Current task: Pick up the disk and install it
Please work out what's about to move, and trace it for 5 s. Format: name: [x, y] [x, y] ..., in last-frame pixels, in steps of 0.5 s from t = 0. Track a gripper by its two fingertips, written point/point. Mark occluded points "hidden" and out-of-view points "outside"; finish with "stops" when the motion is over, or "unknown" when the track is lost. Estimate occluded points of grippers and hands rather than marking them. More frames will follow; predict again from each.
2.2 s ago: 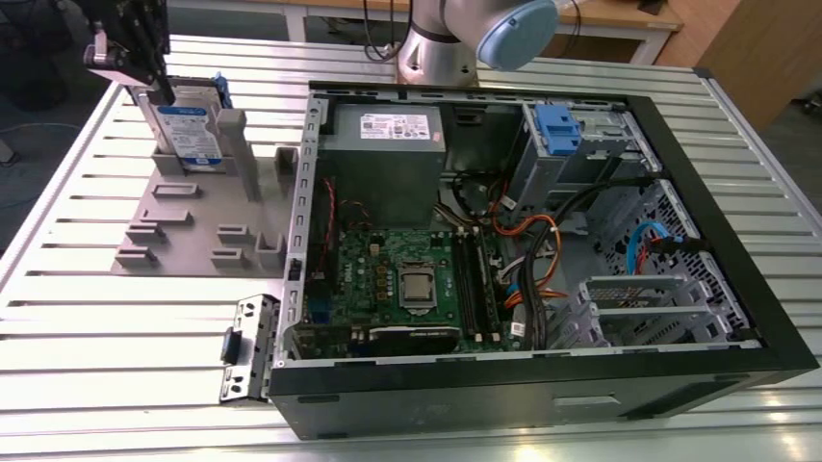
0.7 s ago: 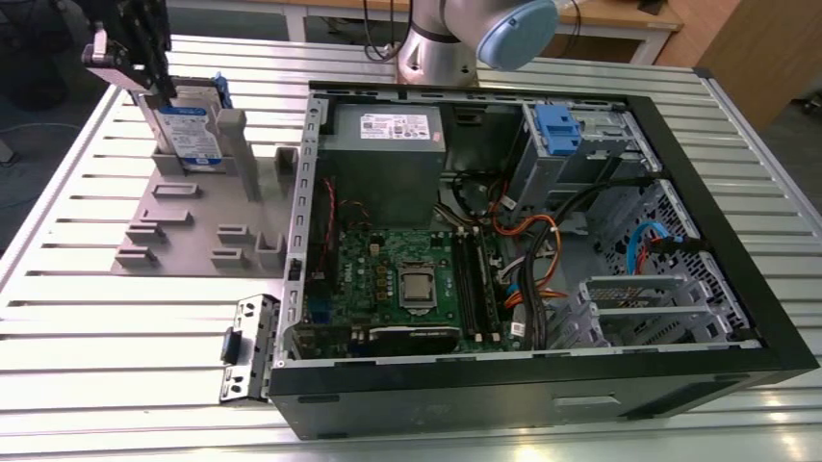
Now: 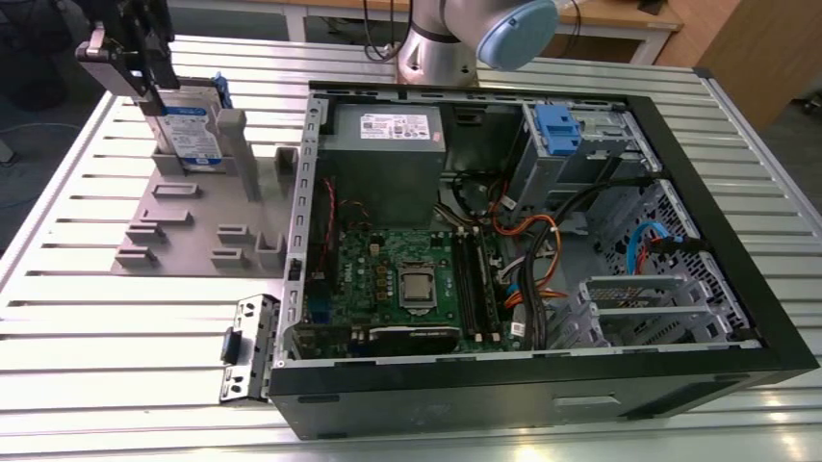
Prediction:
gripper: [170, 90]/[158, 113] [170, 88]/[158, 113] [171, 87]/[158, 113] [172, 85]/[159, 110] [173, 82]/[161, 106] [174, 81]/[162, 105] [174, 80]/[162, 104] [175, 78]/[163, 103] [176, 76]/[164, 99] [174, 73]/[162, 96] [169, 68]/[157, 91]

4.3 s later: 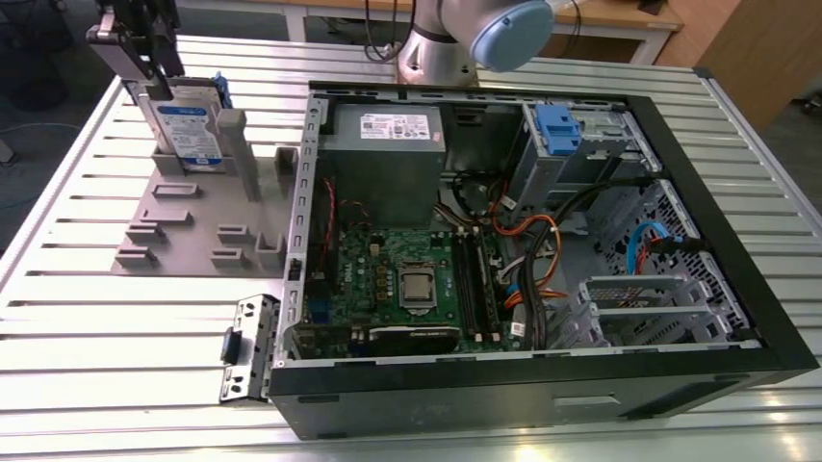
gripper: [176, 74]/[163, 98] [171, 70]/[159, 93] [166, 65]/[154, 87] [166, 67]/[154, 89] [169, 72]/[157, 94] [171, 78]/[160, 101] [174, 85]/[163, 107] [176, 91]/[165, 113] [178, 96]/[168, 118] stops

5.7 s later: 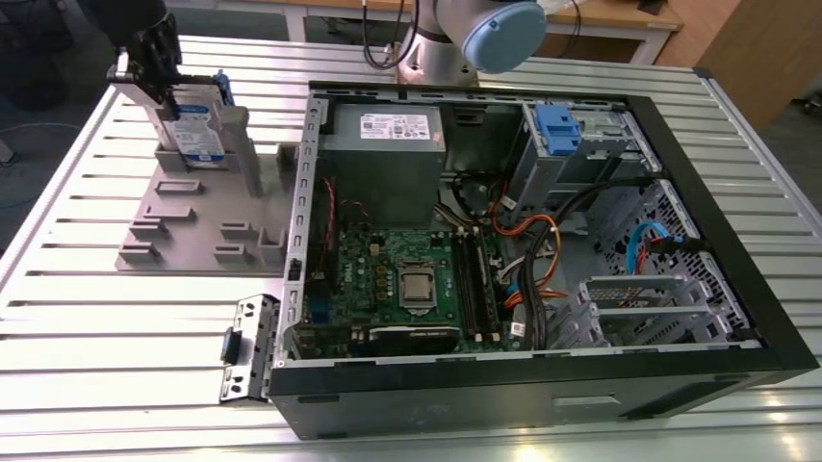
hard disk in blue caddy: [190, 122] [190, 122] [190, 121] [189, 120] [188, 118] [185, 111] [182, 106] [180, 103] [179, 100] stops
gripper: [178, 103]/[171, 117] [178, 103]/[171, 117] [178, 103]/[171, 117] [178, 103]/[171, 117] [176, 99]/[169, 113] [173, 92]/[166, 106] [171, 88]/[164, 101] [169, 84]/[162, 98] [168, 81]/[161, 95] stops

